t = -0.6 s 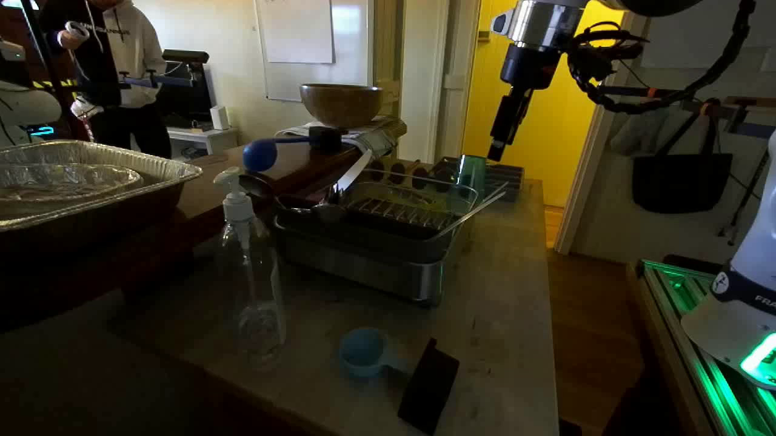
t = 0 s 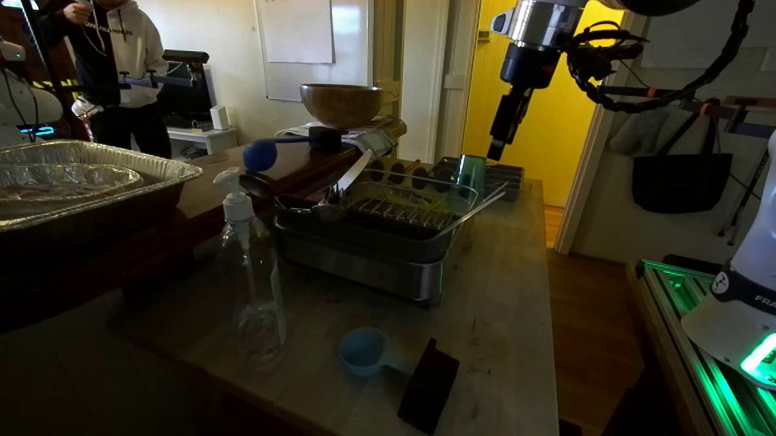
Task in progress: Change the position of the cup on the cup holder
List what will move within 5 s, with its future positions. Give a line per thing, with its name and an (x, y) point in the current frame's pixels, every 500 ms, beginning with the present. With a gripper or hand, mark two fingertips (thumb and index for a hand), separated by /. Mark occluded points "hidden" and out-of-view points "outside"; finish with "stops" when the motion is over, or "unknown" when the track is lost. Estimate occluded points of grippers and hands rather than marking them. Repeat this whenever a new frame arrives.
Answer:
green translucent cup: (468, 183) (468, 183) (468, 183) (468, 183) (468, 183) (468, 183) (468, 183) (468, 181) (467, 164) (465, 135) (458, 117)
human hand: (82, 7)/(90, 13) (94, 13)/(102, 20) (106, 19)/(113, 26) (117, 26)/(124, 33) (122, 32)/(130, 38) (115, 26)/(122, 32) (100, 20)/(109, 26) (95, 34)/(104, 40) (95, 52)/(104, 59) (92, 61)/(101, 68) (91, 64)/(101, 71)
gripper: (505, 143)/(494, 158) (514, 135)/(496, 145) (506, 139)/(487, 145) (494, 147)/(474, 152) (487, 153)/(469, 154) (485, 161)/(467, 162) (478, 164)/(465, 165) (478, 164)/(465, 165) (476, 145)/(463, 146) (474, 112)/(460, 112) (470, 92)/(455, 91)

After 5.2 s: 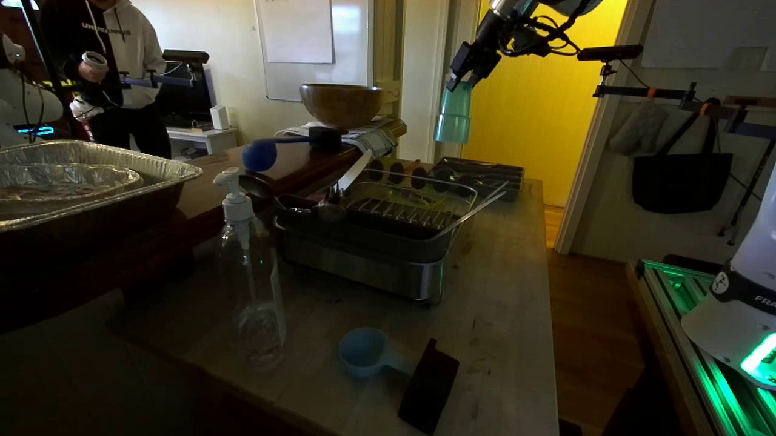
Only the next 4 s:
green translucent cup: (453, 114) (439, 125) (432, 135) (429, 142) (428, 148) (427, 156) (426, 165) (422, 173) (421, 174)
human hand: (92, 65)/(102, 73) (92, 65)/(102, 73) (94, 66)/(104, 74) (95, 67)/(104, 74) (95, 67)/(105, 74) (95, 65)/(105, 73) (94, 47)/(102, 53) (103, 17)/(113, 23) (101, 26)/(110, 32)
gripper: (465, 91)/(450, 90) (450, 102)/(435, 102) (443, 114)/(427, 114) (441, 120)/(424, 121) (439, 125)/(423, 127) (439, 134)/(423, 136) (441, 142)/(424, 145) (445, 139)/(423, 143) (445, 130)/(424, 134)

